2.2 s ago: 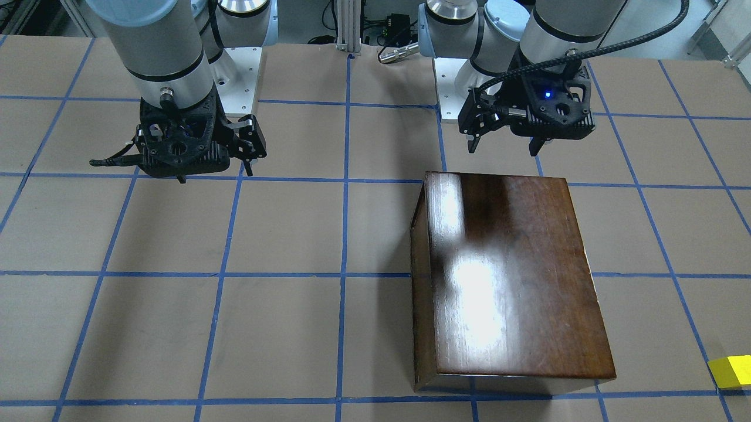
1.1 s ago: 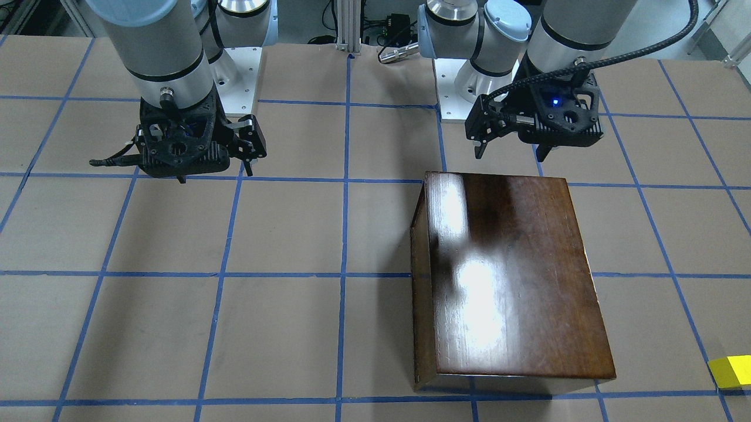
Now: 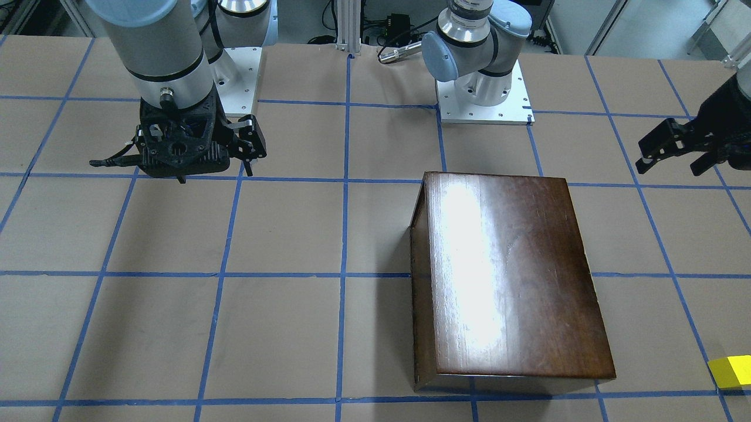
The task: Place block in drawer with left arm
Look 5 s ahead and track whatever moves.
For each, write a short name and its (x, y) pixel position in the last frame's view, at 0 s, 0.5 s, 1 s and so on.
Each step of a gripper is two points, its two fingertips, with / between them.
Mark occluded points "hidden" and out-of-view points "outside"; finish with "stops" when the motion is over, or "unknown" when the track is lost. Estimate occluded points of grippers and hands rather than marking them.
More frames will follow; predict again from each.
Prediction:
light wooden drawer: hidden hidden hidden hidden hidden hidden hidden (532, 284) (548, 284) (564, 284) (583, 284)
robot's left gripper: (702, 173)/(652, 171) (700, 202)/(654, 198) (665, 248)/(627, 236) (637, 274)/(606, 260) (616, 283)/(587, 269) (603, 286)/(576, 272) (601, 292)/(574, 278) (609, 293)/(581, 280) (627, 288)/(601, 277) (646, 280)/(620, 271) (667, 267)/(641, 260)

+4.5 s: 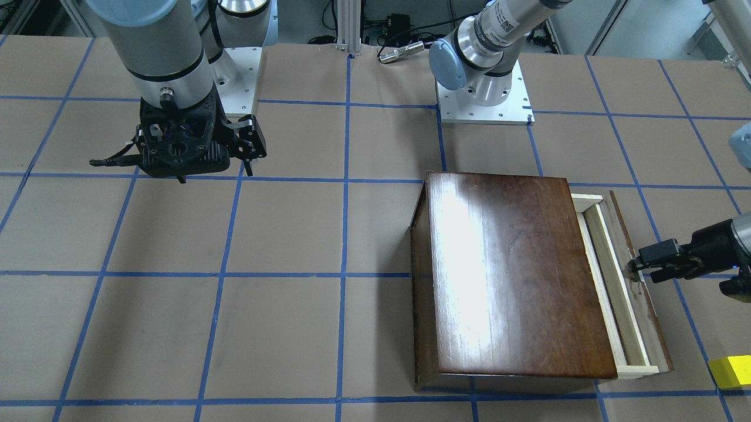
light wooden drawer: (566, 284) (584, 284) (591, 284) stops
robot's left gripper: (648, 279)/(622, 270) (668, 267)/(642, 259) (690, 255)/(662, 249) (715, 250)/(682, 243) (721, 203)/(679, 196) (658, 176)/(608, 174) (565, 194)/(506, 193) (549, 196)/(490, 193) (550, 194)/(490, 191) (560, 196)/(500, 192) (674, 207)/(613, 200)

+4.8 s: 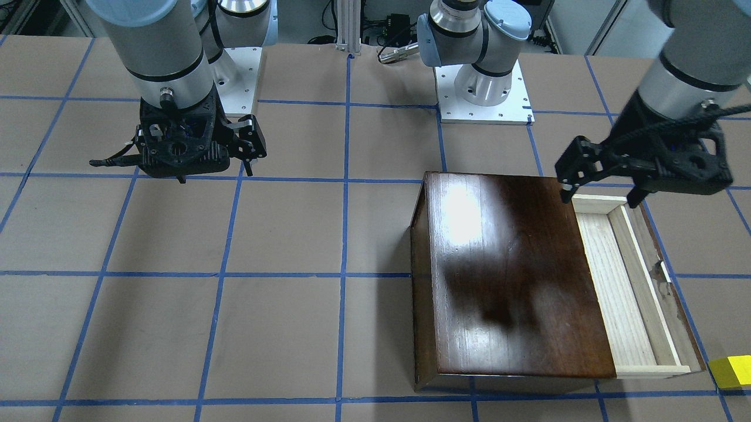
robot's left gripper: (626, 203)/(565, 198) (740, 225)/(677, 210) outside/(727, 266) outside outside outside/(749, 331) outside/(736, 337) (750, 390)/(730, 343) (740, 394)/(721, 349) (740, 395)/(720, 350) (733, 387)/(722, 360)

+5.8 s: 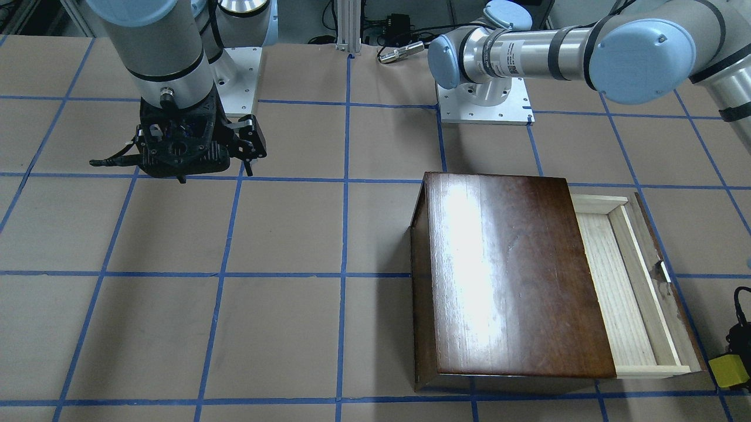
yellow block: (729, 370) (745, 363) (715, 326) (681, 286) (648, 253) (627, 261) (611, 267) stops
robot's left gripper: (734, 387)/(723, 360) (750, 382)/(738, 354) outside (732, 282)/(718, 253) (644, 272)/(634, 244) (613, 281)/(605, 255) (633, 280)/(613, 235) (649, 216)/(615, 173) (638, 173)/(585, 147) (574, 166)/(519, 158) (524, 159)/(471, 161)

